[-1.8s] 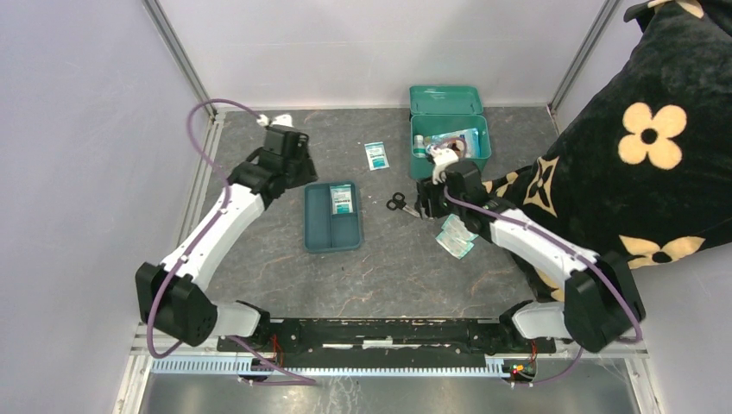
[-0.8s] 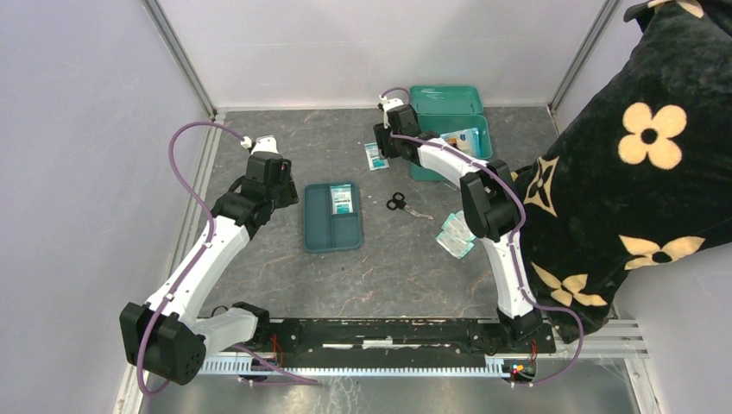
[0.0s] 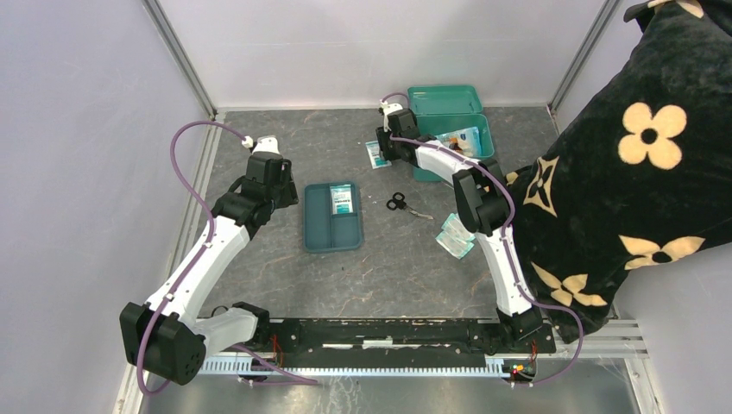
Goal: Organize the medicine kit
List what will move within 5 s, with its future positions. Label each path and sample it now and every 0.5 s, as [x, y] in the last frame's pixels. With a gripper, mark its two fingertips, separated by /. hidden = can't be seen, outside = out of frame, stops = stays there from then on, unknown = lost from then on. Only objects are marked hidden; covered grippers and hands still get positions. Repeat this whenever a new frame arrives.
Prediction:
small white and teal packet: [377, 154] [380, 155] [373, 163] [360, 175] [347, 187] [340, 194] stops
robot's right gripper: [381, 154]/[389, 152] [385, 154]/[385, 154] [383, 151]/[383, 151] [363, 183]/[363, 183] [353, 188]/[353, 188] [349, 195]/[349, 195] [343, 195]/[350, 195] [341, 197]/[341, 197] [328, 191]/[328, 191] [335, 194]/[335, 194] [339, 192]/[339, 192]

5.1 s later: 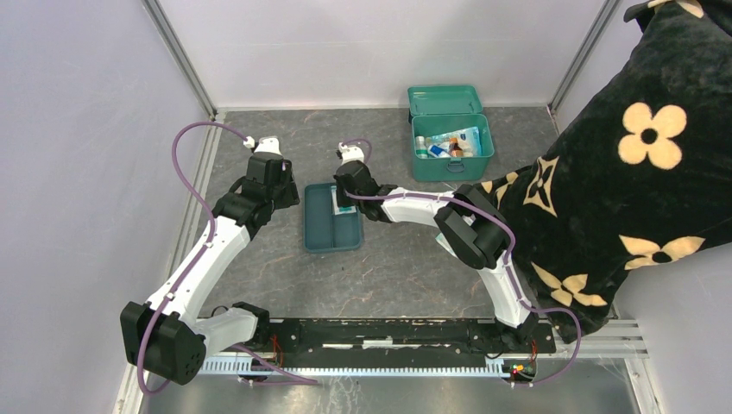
robot's left gripper: [280, 193]/[294, 191] [280, 193]/[294, 191] [280, 193]/[294, 191] [280, 193]/[294, 191] [280, 194]/[294, 191] [280, 194]/[294, 191] [280, 194]/[294, 191] [280, 194]/[294, 191] [286, 192]/[301, 190] [289, 181]/[309, 178] [290, 180]/[309, 176]
robot's right gripper: [339, 192]/[339, 192] [346, 199]/[346, 199] [349, 204]/[349, 204] [351, 208]/[351, 208] [348, 207]/[348, 207] [346, 205]/[346, 205] [347, 199]/[347, 199] [347, 197]/[347, 197] [399, 196]/[407, 192] [411, 218]/[423, 206] [406, 213]/[415, 202]

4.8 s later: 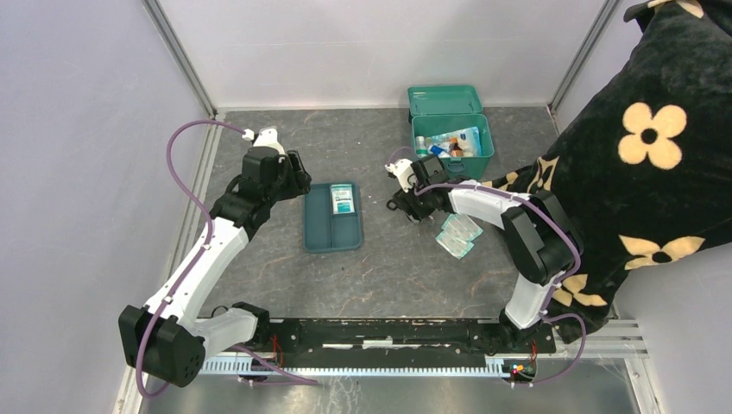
black-handled scissors: [406, 207] [406, 207] [407, 209] [408, 211] [408, 213] [407, 213] [406, 216] [404, 227] [403, 234] stops
robot's left gripper: [290, 181]/[309, 177] [290, 180]/[309, 176] [292, 181]/[310, 177] [294, 183]/[312, 180] [295, 182]/[313, 179] [291, 181]/[309, 177] [293, 182]/[311, 179] [322, 194]/[338, 191] [350, 198]/[365, 195] [343, 196]/[358, 192] [349, 204]/[364, 201]
robot's right gripper: [409, 217]/[421, 205] [406, 212]/[414, 204] [407, 212]/[410, 208] [408, 215]/[410, 214] [406, 215]/[410, 213] [406, 225]/[418, 217] [408, 218]/[409, 217] [404, 225]/[404, 225] [402, 230]/[411, 225] [396, 242]/[408, 235] [402, 238]/[403, 237]

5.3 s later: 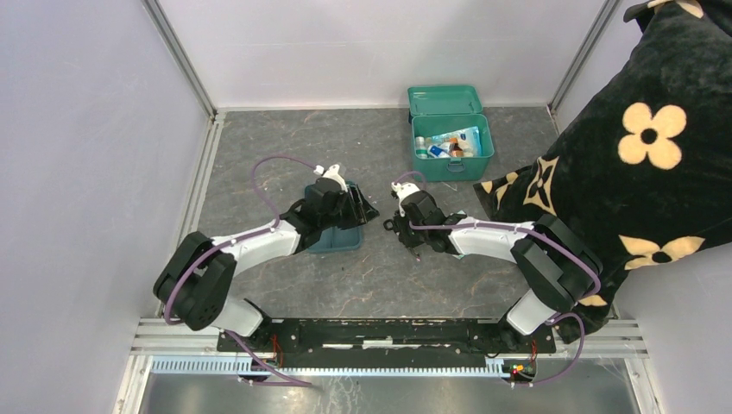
black-handled scissors: [403, 234] [403, 234] [402, 234] [402, 237] [403, 239] [403, 239] [403, 240] [405, 241] [406, 242] [402, 240] [384, 233]
robot's left gripper: [365, 216]/[378, 212] [374, 221]/[387, 217] [379, 225]/[391, 221] [378, 224]/[390, 219] [363, 226]/[376, 220] [367, 229]/[380, 223] [377, 230]/[390, 225] [388, 230]/[398, 226] [394, 231]/[396, 230] [397, 228]/[398, 228] [380, 210]/[380, 210]
robot's right gripper: [402, 238]/[403, 237] [401, 238]/[403, 237] [401, 238]/[402, 238] [403, 241]/[409, 239] [399, 247]/[410, 242] [399, 241]/[407, 236] [401, 240]/[402, 240] [404, 243]/[405, 242] [405, 243]/[406, 242] [404, 235]/[415, 231] [415, 228]/[428, 223]

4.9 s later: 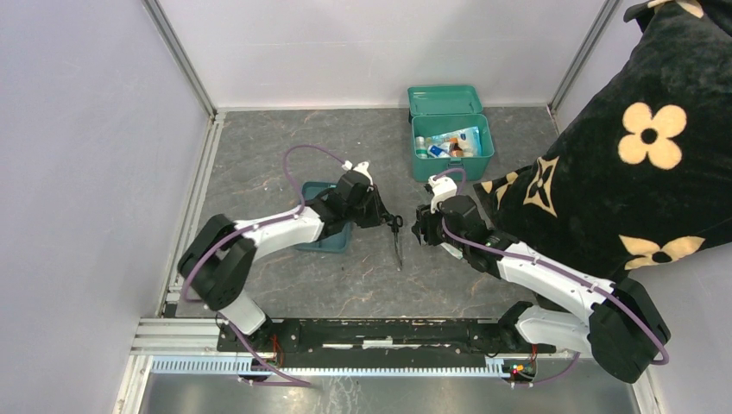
black-handled scissors: [395, 236] [337, 222] [301, 211] [310, 209] [314, 211] stops
robot's left gripper: [390, 218]/[391, 218] [317, 189]/[318, 189] [299, 194]/[300, 194] [310, 188]/[311, 188] [315, 190]/[316, 190] [319, 195]/[319, 195] [306, 197]/[317, 197] [286, 204]/[316, 200] [293, 223]/[314, 217] [305, 228]/[307, 227] [305, 228]/[310, 226]
robot's right gripper: [413, 227]/[426, 222] [415, 229]/[428, 224] [413, 234]/[427, 227] [415, 236]/[429, 229] [418, 237]/[432, 231] [419, 237]/[434, 230] [420, 237]/[434, 230] [422, 237]/[437, 230] [423, 237]/[438, 230] [425, 233]/[441, 227] [441, 232]/[461, 227]

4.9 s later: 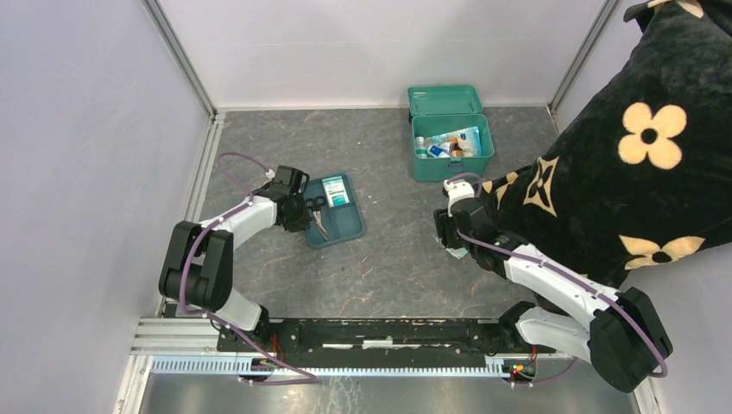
pale green bandage strip pack: [459, 234] [459, 234] [459, 234] [458, 235] [435, 245] [416, 253] [409, 256] [409, 256] [409, 255] [407, 253] [405, 251]
robot's left gripper: [306, 227]/[309, 226] [297, 210]/[312, 205] [289, 198]/[307, 193] [288, 198]/[307, 193] [289, 199]/[308, 195] stops
robot's right gripper: [439, 233]/[457, 228] [457, 226]/[479, 222] [463, 214]/[483, 213] [454, 225]/[474, 224] [434, 243]/[452, 238] [406, 252]/[423, 243] [408, 256]/[425, 240] [402, 261]/[421, 242] [402, 260]/[419, 244] [403, 258]/[417, 246] [401, 253]/[414, 242]

